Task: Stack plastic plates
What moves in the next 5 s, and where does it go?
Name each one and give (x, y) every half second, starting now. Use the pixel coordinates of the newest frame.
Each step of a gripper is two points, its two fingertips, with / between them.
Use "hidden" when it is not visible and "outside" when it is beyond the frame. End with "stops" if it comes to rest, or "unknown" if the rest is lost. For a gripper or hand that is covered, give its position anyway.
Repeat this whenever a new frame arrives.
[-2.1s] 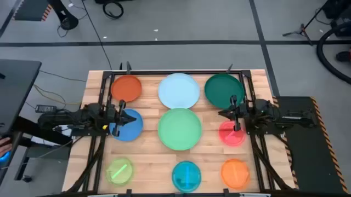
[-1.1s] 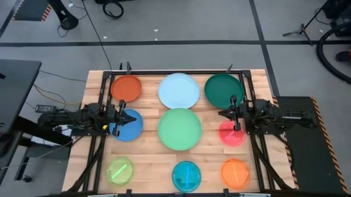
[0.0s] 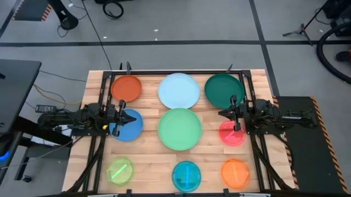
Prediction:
light green plate: (180, 129) (180, 129) (180, 129) (180, 129) (180, 129) (180, 129) (180, 129) (180, 129) (181, 130) (192, 121) (218, 94)
robot's left gripper: (136, 119)/(136, 120) (136, 119)/(136, 120) (136, 119)/(136, 120) (135, 118)/(135, 119) (130, 122)/(130, 122) (136, 128)/(135, 128) (138, 136)/(138, 137) stops
robot's right gripper: (218, 113)/(218, 112) (218, 113)/(218, 112) (218, 113)/(218, 112) (221, 107)/(221, 106) (210, 122)/(209, 120) (195, 150)/(192, 140) (193, 149)/(190, 142) (195, 147)/(194, 143) (194, 145)/(194, 144) (196, 152)/(196, 151) (211, 112)/(211, 112)

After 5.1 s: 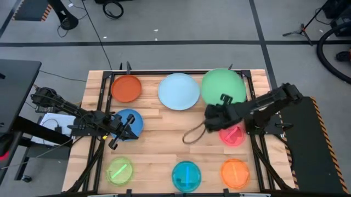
light green plate: (223, 89) (225, 91) (225, 88) (225, 88) (225, 88) (224, 88) (220, 87) (215, 85) (200, 86) (180, 88) (178, 89)
dark green plate: hidden (224, 91) (224, 90) (225, 90) (225, 90) (225, 90) hidden hidden hidden hidden (178, 90)
robot's left gripper: (138, 138)/(137, 138) (138, 133)/(138, 134) (152, 125)/(152, 132) (146, 127)/(147, 133) (141, 132)/(143, 137) (146, 133)/(148, 139) (150, 131)/(151, 137) (150, 132)/(151, 138) (142, 138)/(144, 144) stops
robot's right gripper: (215, 108)/(216, 107) (216, 107)/(217, 107) (215, 102)/(215, 102) (215, 102)/(216, 101) (215, 105)/(217, 101) (213, 107)/(216, 103) (214, 105)/(217, 101) (215, 102)/(216, 102) (194, 106)/(194, 105) (186, 107)/(186, 106) (184, 106)/(184, 104)

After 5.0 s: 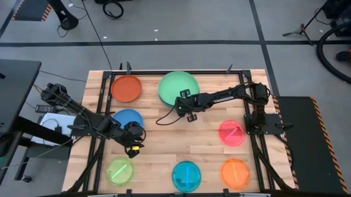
small blue plate: (126, 125) (126, 125) (126, 125) (126, 123) (127, 122) (127, 122) (133, 121) (152, 112) (175, 88) (177, 85) (179, 85)
robot's left gripper: (143, 140)/(144, 146) (139, 138)/(141, 145) (135, 132)/(139, 140) (133, 128)/(138, 135) (134, 131)/(137, 136) (134, 132)/(137, 138) (134, 134)/(134, 134) (157, 135)/(157, 135) (174, 105)/(174, 105) (176, 98)/(176, 98) (180, 98)/(180, 99)
robot's right gripper: (184, 106)/(184, 104) (183, 110)/(181, 104) (182, 119)/(180, 112) (182, 121)/(181, 114) (184, 121)/(182, 114) (186, 123)/(184, 116) (187, 130)/(185, 123) (200, 127)/(200, 119) (207, 136)/(207, 128) (207, 130)/(208, 122) (208, 119)/(209, 111)

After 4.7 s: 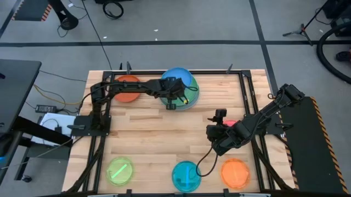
small blue plate: (177, 80) (181, 88) (180, 87) (179, 87) (179, 87) (179, 87) (179, 87) (179, 87) (179, 87) (179, 87) (177, 85)
rust red plate: (126, 89) (126, 89) (126, 89) (126, 89) (125, 89) (125, 89) (127, 88) (130, 87) (156, 85) (178, 85) (177, 84)
robot's left gripper: (176, 94)/(176, 95) (178, 99)/(178, 100) (176, 98)/(176, 101) (162, 88)/(163, 96) (135, 92)/(140, 97) (135, 92)/(139, 96) (135, 97)/(138, 99) (137, 96)/(138, 96) (159, 97)/(159, 98) (176, 98)/(176, 99) (175, 96)/(175, 96)
robot's right gripper: (207, 126)/(208, 118) (208, 116)/(210, 108) (208, 116)/(210, 108) (208, 116)/(210, 108) (205, 114)/(206, 106) (203, 113)/(205, 105) (204, 114)/(205, 106) (204, 114)/(205, 106) (203, 111)/(203, 103) (196, 118)/(195, 110) (195, 118)/(195, 110)

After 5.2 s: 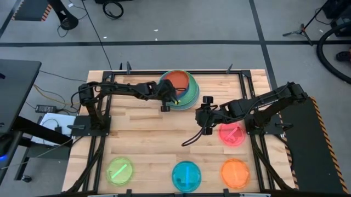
translucent pink plate: (232, 133) (232, 133) (232, 133) (232, 133) (231, 130) (231, 126) (223, 119) (203, 106) (184, 92) (173, 84) (173, 85)
robot's left gripper: (173, 96)/(173, 97) (173, 91)/(173, 96) (171, 106)/(171, 112) (162, 149)/(159, 155) (154, 165)/(150, 171) (155, 164)/(151, 170) (151, 136)/(149, 142) (145, 125)/(144, 131) (151, 130)/(150, 136) (152, 131)/(153, 138) (156, 134)/(156, 142)
robot's right gripper: (196, 119)/(196, 110) (196, 117)/(197, 109) (208, 121)/(211, 115) (219, 139)/(223, 135) (221, 139)/(224, 136) (229, 139)/(229, 138) (219, 121)/(219, 121) (188, 99)/(188, 99) (182, 93)/(182, 93) (181, 91)/(180, 89) (183, 94)/(181, 87)

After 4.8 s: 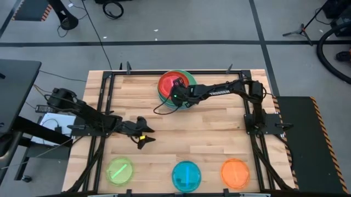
translucent teal plate: (186, 176) (186, 176) (186, 176) (186, 176) (186, 177) (186, 177) (186, 178) (180, 148) (173, 118) (167, 100) (162, 90)
robot's left gripper: (155, 132)/(156, 140) (164, 142)/(165, 150) (173, 159)/(174, 168) (175, 162)/(178, 171) (175, 163)/(177, 171) (175, 163)/(178, 170) (178, 166)/(178, 167) (172, 146)/(172, 146) (171, 107)/(171, 107) (160, 87)/(160, 87) (155, 80)/(155, 80)
robot's right gripper: (182, 92)/(179, 87) (188, 106)/(187, 98) (191, 136)/(191, 128) (197, 149)/(197, 140) (197, 148)/(198, 140) (198, 149)/(198, 140) (199, 147)/(199, 139) (199, 148)/(200, 139) (201, 146)/(202, 138) (207, 131)/(208, 124) (204, 128)/(204, 121)

